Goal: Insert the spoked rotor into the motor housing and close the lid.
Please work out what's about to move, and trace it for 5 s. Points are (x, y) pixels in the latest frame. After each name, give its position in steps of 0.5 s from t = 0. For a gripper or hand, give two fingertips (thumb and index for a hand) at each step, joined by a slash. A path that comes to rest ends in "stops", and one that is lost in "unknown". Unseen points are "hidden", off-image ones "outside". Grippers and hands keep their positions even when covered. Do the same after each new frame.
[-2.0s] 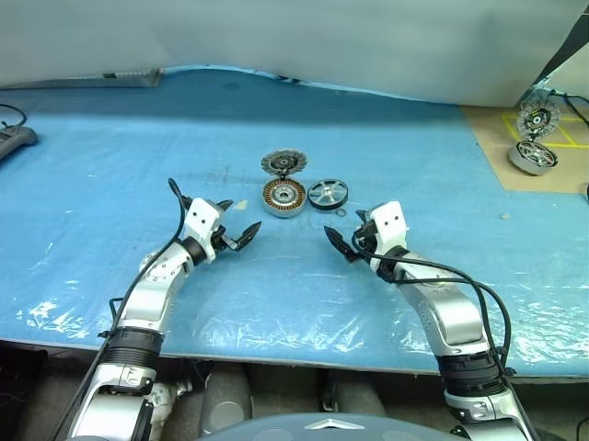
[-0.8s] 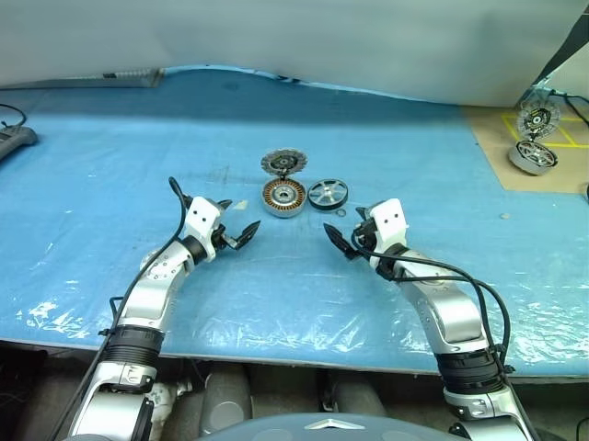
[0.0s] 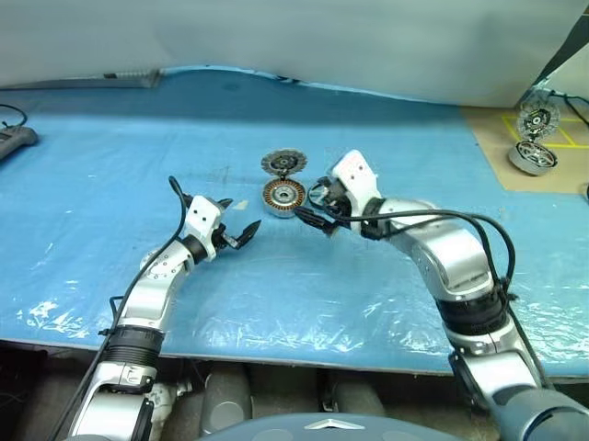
motor housing with copper coils: (284, 198) (284, 198) (284, 204) (281, 221) (283, 231) stops
round metal motor lid: (284, 163) (285, 162) (286, 168) (287, 183) (289, 192) (288, 193) stops
left gripper: (234, 199)/(260, 220) (233, 202)/(261, 222) (230, 205)/(259, 225) (228, 208)/(257, 228) (232, 216)/(260, 239) (237, 231)/(263, 259) (240, 233)/(266, 264) (247, 230)/(272, 260) stops
right gripper: (293, 209)/(318, 181) (273, 225)/(290, 193) (272, 228)/(285, 199) (272, 240)/(283, 215) (273, 248)/(284, 225) (267, 251)/(282, 222) (288, 249)/(307, 218) (328, 235)/(350, 217) (325, 223)/(349, 214) (324, 219)/(345, 213) (324, 215)/(341, 211)

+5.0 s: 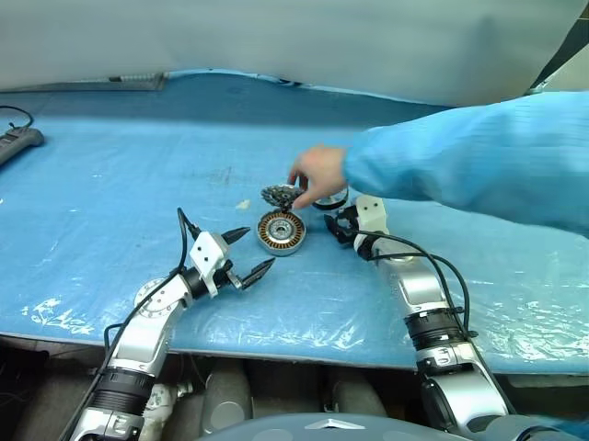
motor housing with copper coils: (281, 233) (260, 196) stops
round metal motor lid: (285, 196) (263, 160) stops
left gripper: (250, 228)/(275, 258) (250, 228)/(276, 257) (250, 226)/(276, 256) (246, 222)/(272, 249) (238, 224)/(266, 250) (237, 222)/(265, 248) stops
right gripper: (324, 215)/(341, 211) (328, 218)/(344, 212) (342, 236)/(363, 212) (291, 225)/(308, 197) (259, 218)/(270, 191) (259, 219)/(265, 191) (250, 218)/(262, 188) (253, 219)/(260, 191) (253, 214)/(261, 190) (255, 218)/(262, 192) (258, 213)/(264, 192)
human hand: (294, 206)/(290, 183) (266, 161)/(270, 144) (411, 178)/(402, 165) outside outside outside outside outside outside outside outside

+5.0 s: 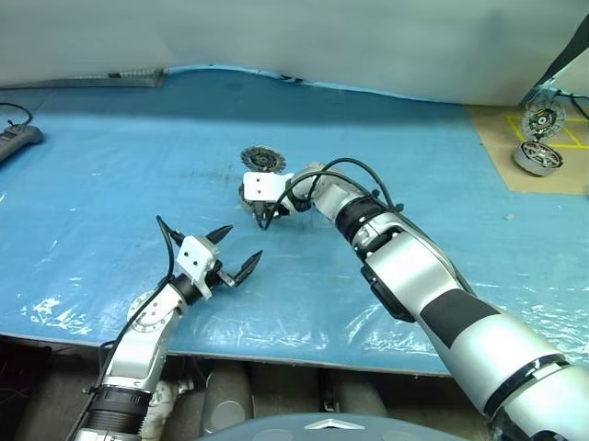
motor housing with copper coils: (260, 195) (283, 205) (300, 227) (301, 235) stops
round metal motor lid: (263, 160) (288, 169) (315, 192) (315, 199) (310, 206) stops
small metal washer: hidden hidden hidden (347, 217) (346, 217) (342, 216) (342, 216) (341, 216) (354, 250) (301, 240) (293, 236)
left gripper: (233, 225)/(262, 250) (233, 225)/(262, 251) (235, 228)/(264, 255) (236, 229)/(265, 255) (238, 229)/(266, 255) (243, 227)/(270, 255) (248, 227)/(272, 256) (252, 229)/(277, 257) (250, 230)/(276, 258) (251, 231)/(276, 259) (254, 234)/(278, 263)
right gripper: (258, 213)/(264, 192) (283, 225)/(289, 202) (300, 250)/(306, 224) (297, 268)/(310, 231) (310, 266)/(328, 228) (339, 247)/(360, 222) (329, 220)/(351, 214) (337, 215)/(343, 212) (352, 251)/(357, 246) (302, 244)/(306, 235) (291, 237)/(294, 232)

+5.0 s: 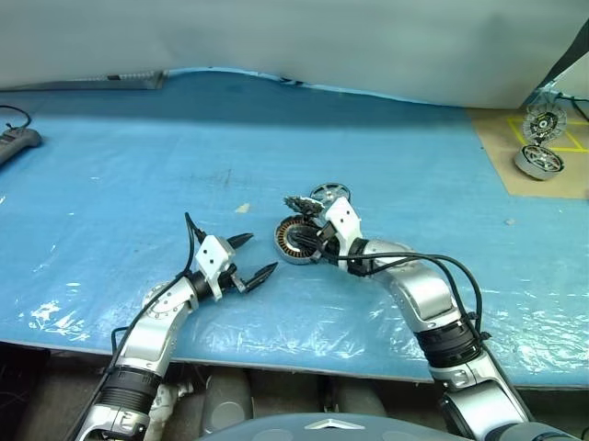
right gripper: (291, 237)/(294, 232) (294, 237)/(301, 226) (297, 237)/(308, 220) (293, 234)/(299, 226) (294, 236)/(299, 232) (314, 236)/(318, 232) (350, 228)/(355, 222) (340, 217)/(348, 207) (330, 207)/(342, 193) (325, 202)/(339, 185) (329, 203)/(339, 190)

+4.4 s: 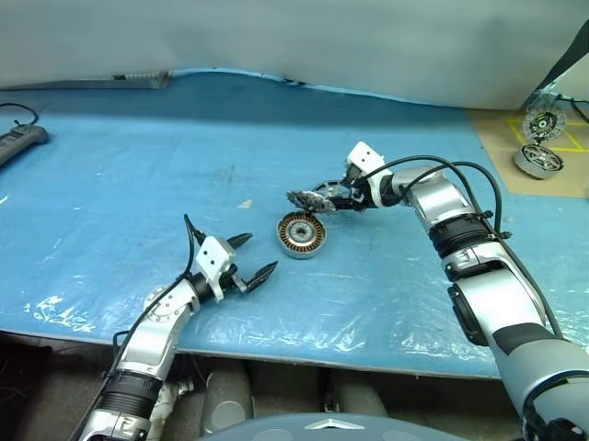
spoked rotor: (331, 196) (332, 196) (334, 196) (357, 187) (395, 226) (375, 262) (332, 241) (309, 227) (311, 225) (305, 232) (305, 232)
right gripper: (324, 202)/(339, 184) (329, 202)/(339, 189) (333, 203)/(339, 194) (358, 195)/(363, 187) (400, 233)/(401, 222) (385, 271)/(382, 254) (341, 251)/(339, 234) (318, 237)/(318, 221) (321, 236)/(322, 216) (320, 245)/(323, 208) (304, 232)/(306, 217)

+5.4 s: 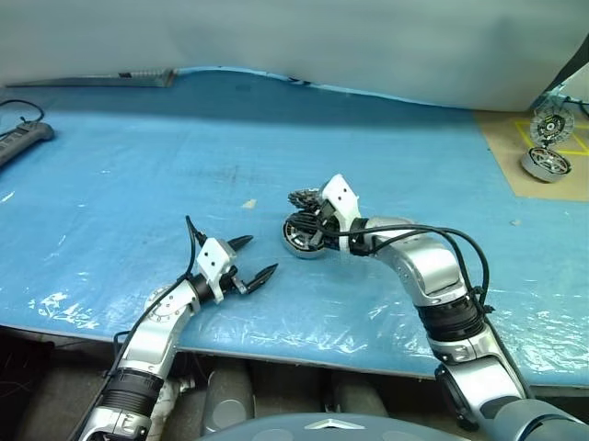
round metal motor lid: (311, 199) (311, 199) (311, 201) (311, 202) (311, 203) (310, 201) (306, 201) (305, 205) (305, 215) (302, 227) (301, 227)
right gripper: (287, 221)/(291, 217) (291, 235)/(294, 231) (294, 223)/(298, 219) (294, 225)/(297, 220) (293, 227)/(296, 222) (297, 230)/(300, 225) (333, 225)/(336, 220) (344, 203)/(347, 200) (310, 206)/(314, 203) (292, 221)/(299, 213) (285, 228)/(300, 211)

